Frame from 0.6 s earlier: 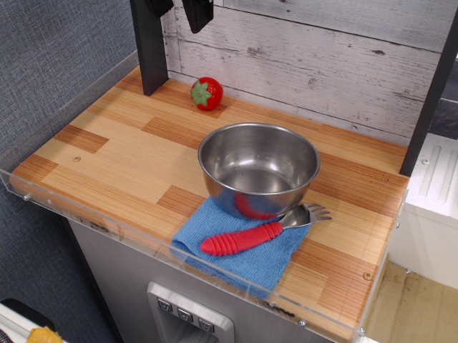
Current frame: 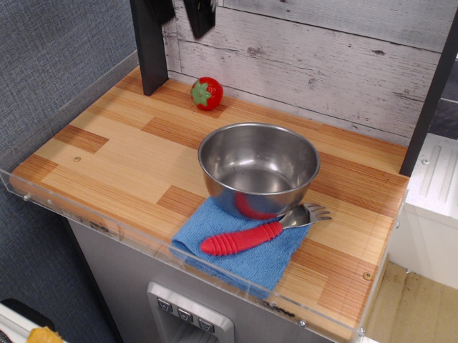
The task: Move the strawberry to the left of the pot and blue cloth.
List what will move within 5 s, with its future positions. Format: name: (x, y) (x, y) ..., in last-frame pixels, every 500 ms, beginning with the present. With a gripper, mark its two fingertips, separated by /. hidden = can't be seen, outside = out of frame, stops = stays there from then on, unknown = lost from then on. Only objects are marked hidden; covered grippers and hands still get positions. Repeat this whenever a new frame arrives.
red toy strawberry: (207, 94) (207, 94) (207, 94) (207, 94) (208, 93) (211, 92) (213, 91) (214, 89) (203, 67) (175, 35) (151, 69)
black robot gripper: (165, 21)/(203, 34) (159, 37)/(195, 51) (154, 53)/(187, 68) (149, 69)/(179, 85) (169, 80)/(198, 97) (191, 88)/(220, 105) (198, 88)/(224, 105) (199, 87)/(225, 103) (187, 67)/(215, 82) (159, 38)/(190, 53) (134, 72)/(167, 87)

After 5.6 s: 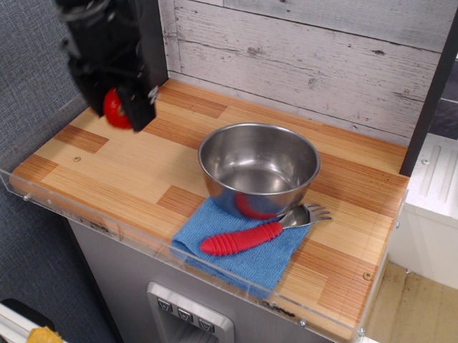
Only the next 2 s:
red toy strawberry: (122, 109) (123, 132) (132, 153) (133, 166) (130, 170)
black robot gripper: (104, 113)/(140, 128) (104, 135)/(139, 151) (114, 155)/(147, 171) (115, 163)/(150, 180) (113, 159)/(151, 178)

